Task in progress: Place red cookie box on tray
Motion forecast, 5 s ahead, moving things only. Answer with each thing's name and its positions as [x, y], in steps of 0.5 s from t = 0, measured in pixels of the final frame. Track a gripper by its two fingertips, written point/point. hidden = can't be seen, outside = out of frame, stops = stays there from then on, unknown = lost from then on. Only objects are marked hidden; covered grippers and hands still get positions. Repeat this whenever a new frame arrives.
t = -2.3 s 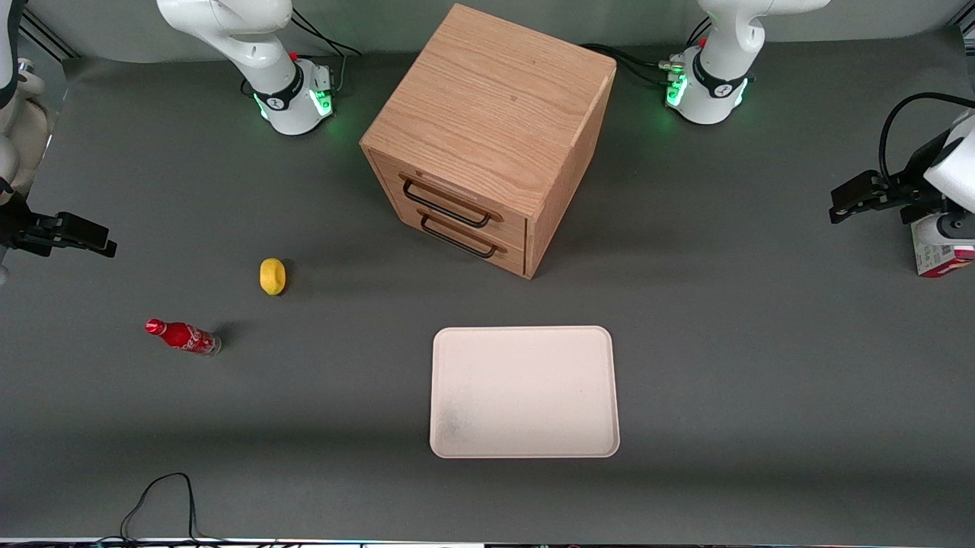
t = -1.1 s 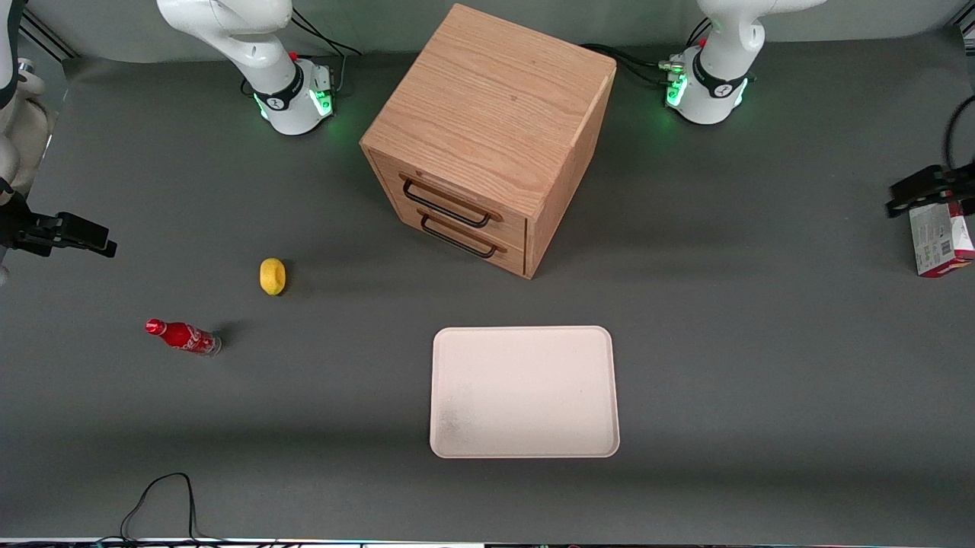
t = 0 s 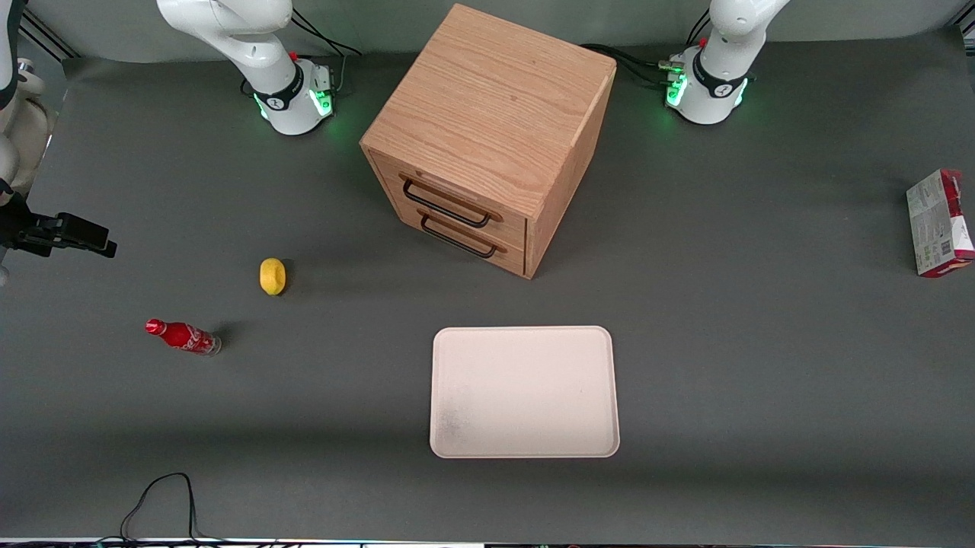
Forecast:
red cookie box: [941, 224] [941, 224] [941, 224] [941, 224] [941, 224] [941, 224] [941, 224] [951, 220] [967, 213] hidden hidden
gripper: outside outside [972, 219]/outside [953, 229]/outside [945, 227]/outside [931, 223]/outside [936, 225]/[965, 226] [951, 226]/[953, 226] outside outside outside

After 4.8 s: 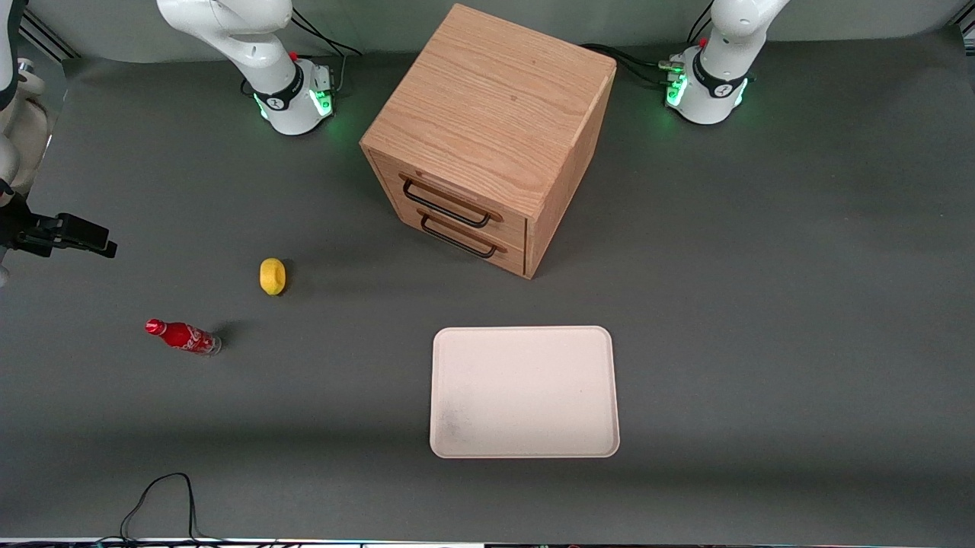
red cookie box: hidden hidden [917, 270] [763, 281] [644, 296] [611, 322] [600, 358] [599, 372] [599, 378] stops
gripper: outside outside [916, 282]/[919, 282] [756, 288]/[758, 288] [651, 306]/[653, 306] [616, 334]/[618, 334] [606, 368]/[608, 368] [603, 380]/[604, 380] [600, 385]/[604, 385] [585, 390]/[624, 384] [598, 373]/[648, 362]

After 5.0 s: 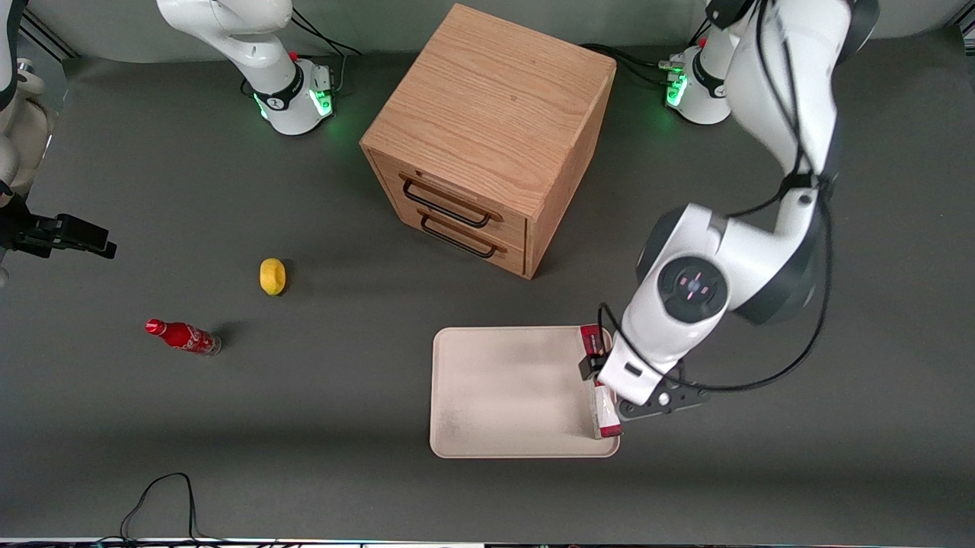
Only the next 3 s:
gripper: [596, 375]/[646, 365] [637, 310]/[697, 296] [733, 287]/[796, 274] [813, 262]/[877, 252] [841, 249]/[905, 242] [836, 239]/[901, 233] [825, 236]/[890, 231]

